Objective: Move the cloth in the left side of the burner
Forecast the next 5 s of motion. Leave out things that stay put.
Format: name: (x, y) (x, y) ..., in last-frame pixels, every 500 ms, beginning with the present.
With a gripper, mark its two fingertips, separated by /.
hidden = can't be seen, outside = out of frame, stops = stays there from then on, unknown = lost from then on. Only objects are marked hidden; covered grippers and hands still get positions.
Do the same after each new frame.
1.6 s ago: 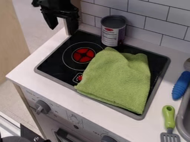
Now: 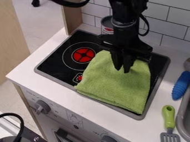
green cloth: (116, 79) (116, 79) (111, 76) (94, 70) (74, 67) (65, 65) stops
black robot gripper: (118, 70)/(126, 73) (114, 78)/(118, 80) (106, 77)/(110, 78) (90, 72)/(93, 73) (69, 68)/(72, 70) (57, 61)/(66, 63) (50, 46)/(65, 48) (44, 30)/(65, 31) (57, 34)/(79, 32) (68, 35)/(88, 29) (79, 36)/(97, 27)

